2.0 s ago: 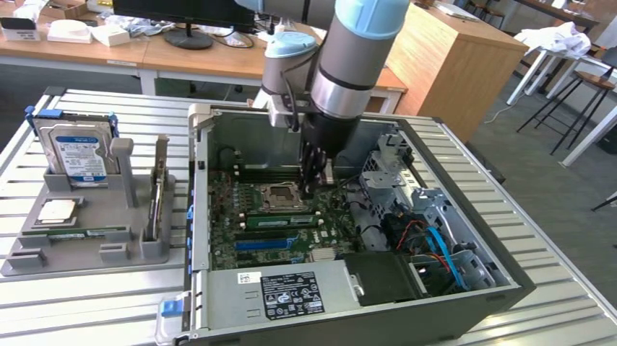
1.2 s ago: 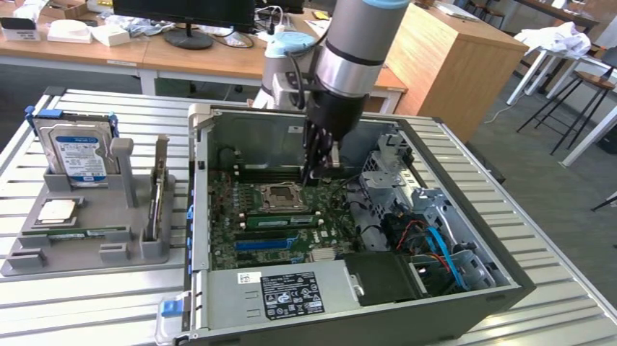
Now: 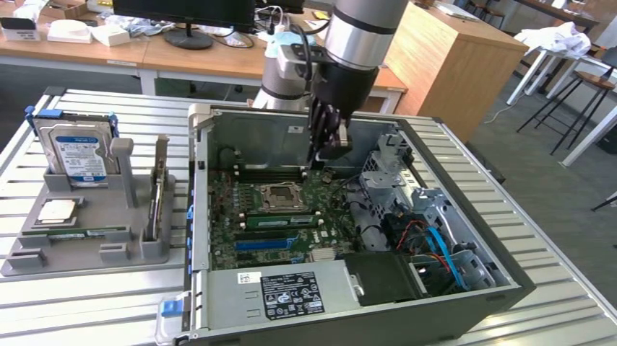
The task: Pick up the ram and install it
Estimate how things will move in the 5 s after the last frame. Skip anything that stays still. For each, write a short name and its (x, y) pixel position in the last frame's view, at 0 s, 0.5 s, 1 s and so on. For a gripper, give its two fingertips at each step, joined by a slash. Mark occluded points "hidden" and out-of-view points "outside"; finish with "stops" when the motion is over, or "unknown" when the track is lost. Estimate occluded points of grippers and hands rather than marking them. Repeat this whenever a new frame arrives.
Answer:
gripper: (312, 162)/(314, 168) (313, 156)/(316, 163) (314, 156)/(316, 163) (314, 156)/(316, 163) (314, 156)/(316, 162) (315, 159)/(315, 159) (315, 159)/(315, 159) (315, 159)/(315, 159) (316, 159)/(316, 159) (319, 159)/(319, 159) (323, 159)/(323, 159)

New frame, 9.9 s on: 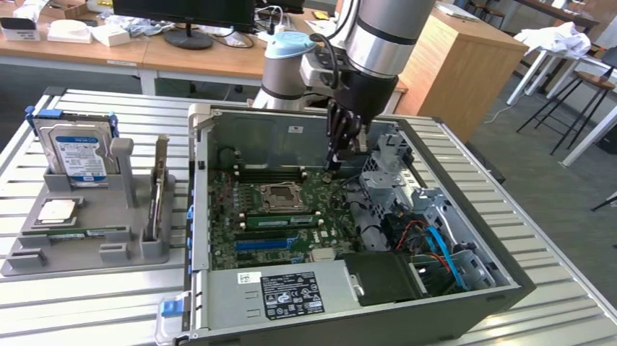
gripper: (330, 168)/(330, 168) (330, 169)/(330, 169) (329, 170)/(329, 171) (329, 172)/(329, 172) (328, 173)/(328, 173) (328, 175)/(328, 175) (327, 176)/(327, 176) (327, 177)/(327, 177) stops

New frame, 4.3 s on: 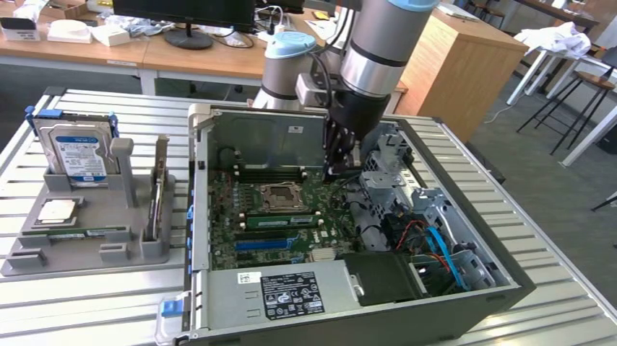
gripper: (326, 179)/(326, 179) (326, 181)/(326, 181) (324, 184)/(324, 184) (323, 187)/(323, 187) (323, 189)/(323, 189) (322, 191)/(322, 191) (321, 193)/(321, 193) (321, 195)/(321, 195) (320, 197)/(320, 197) stops

